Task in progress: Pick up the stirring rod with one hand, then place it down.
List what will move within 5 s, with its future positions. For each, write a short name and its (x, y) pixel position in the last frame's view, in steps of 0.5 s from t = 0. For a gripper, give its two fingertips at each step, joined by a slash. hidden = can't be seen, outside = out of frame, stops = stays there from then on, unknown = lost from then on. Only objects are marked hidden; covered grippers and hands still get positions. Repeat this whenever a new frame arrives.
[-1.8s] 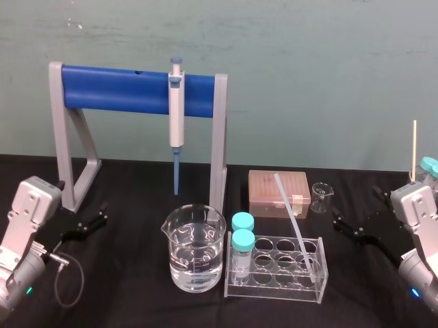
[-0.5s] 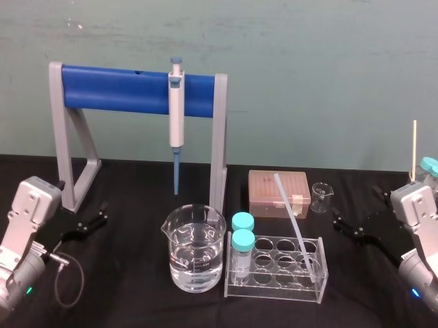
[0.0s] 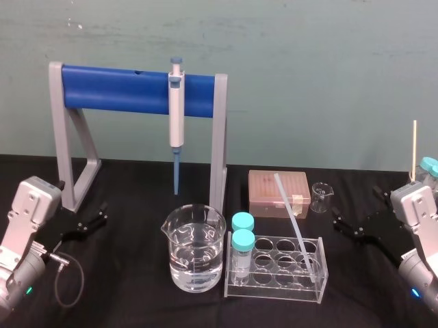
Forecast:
translucent white stirring rod: (295, 228) (295, 228) (295, 228) (295, 228) (295, 228) (295, 228) (295, 228) (295, 228) (298, 226) (301, 225) (304, 218)
robot's right gripper: (334, 207)/(372, 188) (334, 207)/(372, 188) (328, 190)/(367, 171) (303, 179)/(344, 153) (269, 194)/(302, 171) (268, 196)/(299, 175) (268, 194)/(298, 175) (269, 194)/(297, 175) (275, 189)/(291, 179) (284, 186)/(287, 184) (286, 182)/(289, 180)

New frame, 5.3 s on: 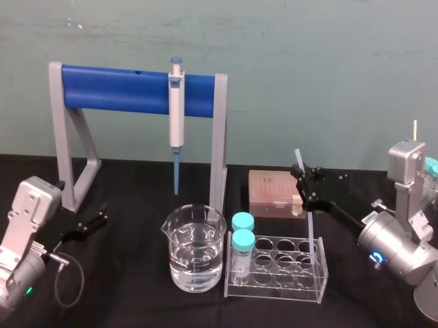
translucent white stirring rod: (308, 206) (316, 192) (324, 179) (333, 166) stops
robot's right gripper: (294, 165)/(297, 164) (301, 135)/(304, 133) (313, 125)/(317, 122) (322, 129)/(326, 127) stops

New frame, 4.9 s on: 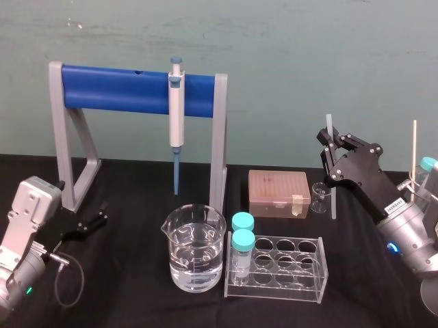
translucent white stirring rod: (333, 166) (329, 168) (315, 176) (304, 187) (300, 196) (298, 204) (296, 211) (297, 216) (296, 220) (293, 223) (294, 228)
robot's right gripper: (322, 129)/(325, 127) (321, 129)/(325, 127) (299, 141)/(302, 138) (289, 151)/(292, 149) (284, 161)/(287, 159) (280, 171)/(282, 169) (278, 178)/(281, 176) (276, 187)/(279, 184) (276, 186)/(279, 184) (268, 189)/(283, 176) (262, 195)/(289, 171)

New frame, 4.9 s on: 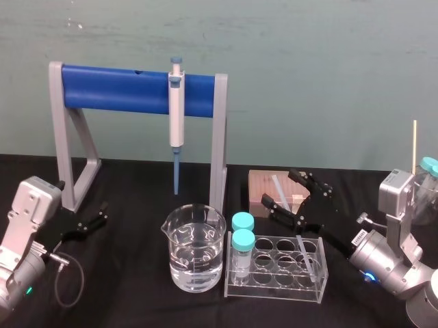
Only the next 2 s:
robot's right gripper: (263, 194)/(288, 172) (261, 195)/(290, 169) (280, 164)/(314, 139) (311, 163)/(348, 147) (312, 195)/(346, 180)

